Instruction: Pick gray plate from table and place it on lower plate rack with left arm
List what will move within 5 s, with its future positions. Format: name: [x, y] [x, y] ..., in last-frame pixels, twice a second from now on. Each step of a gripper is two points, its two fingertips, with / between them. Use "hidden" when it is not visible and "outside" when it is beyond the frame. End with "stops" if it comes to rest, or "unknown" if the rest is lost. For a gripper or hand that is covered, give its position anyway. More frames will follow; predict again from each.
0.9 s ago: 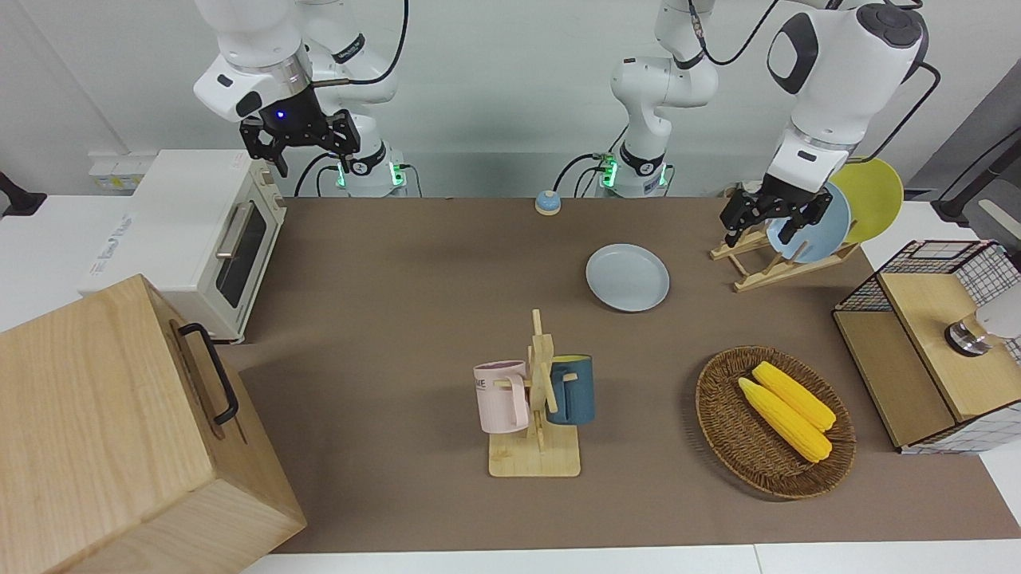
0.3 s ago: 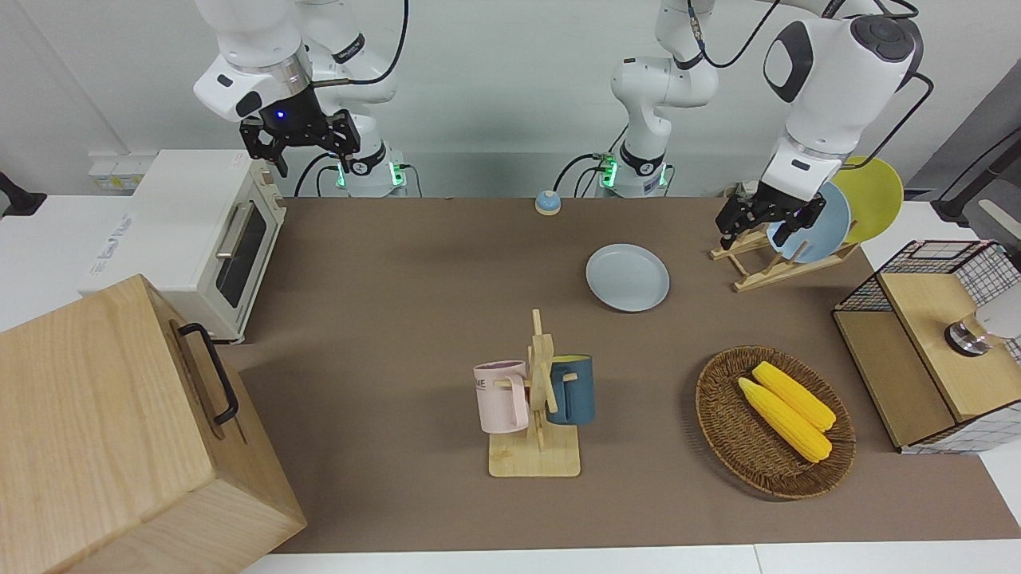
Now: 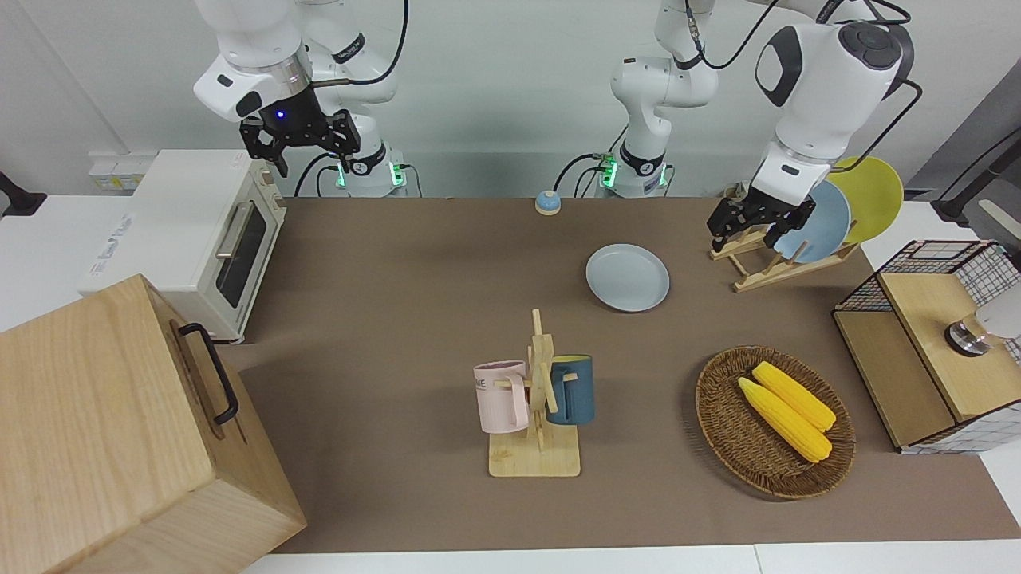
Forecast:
gray plate: [627, 277] [627, 277] [627, 277] [627, 277] [627, 277] [627, 277] [632, 279] [644, 286] [683, 271] [722, 256] [739, 251]
robot's left gripper: [719, 248]/[766, 243] [695, 255]/[739, 252] [668, 269]/[708, 265] [658, 273]/[695, 269] [653, 270]/[688, 265] [654, 275]/[681, 271] [665, 275]/[668, 274] [681, 277]/[682, 277] [713, 265]/[714, 264] [760, 235]/[762, 235] [792, 210]/[793, 209]

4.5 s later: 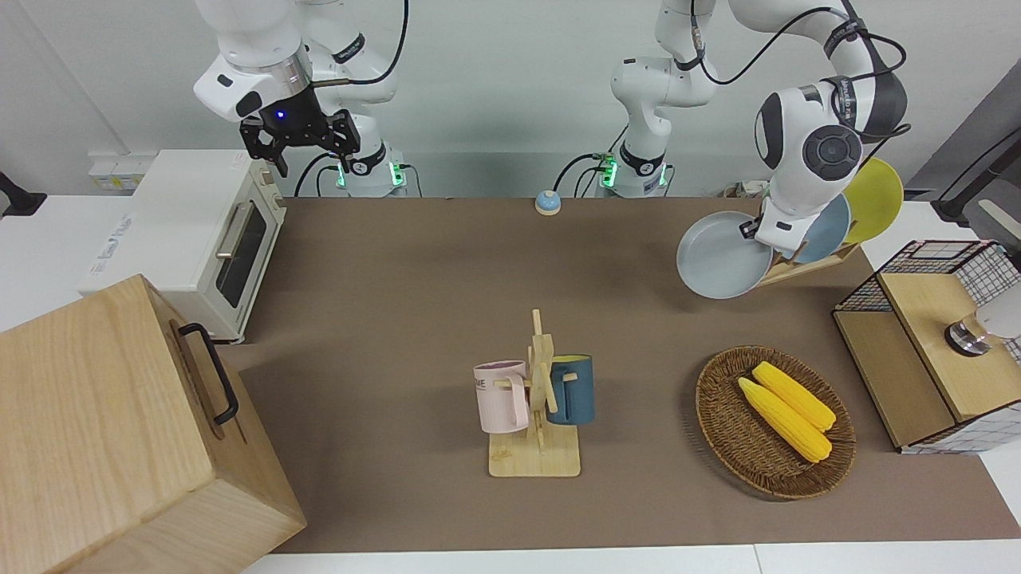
gray plate: [724, 255] [740, 250] [756, 245] [770, 241] [761, 249] stops
robot's left gripper: [764, 232]/[765, 232] [793, 210]/[794, 209] [807, 210]/[809, 209] [807, 205]/[808, 205] [789, 213]/[807, 202] [766, 223]/[798, 204] [723, 258]/[763, 235] [686, 275]/[726, 255] [677, 265]/[723, 257] [679, 262]/[727, 259] [694, 265]/[741, 259]

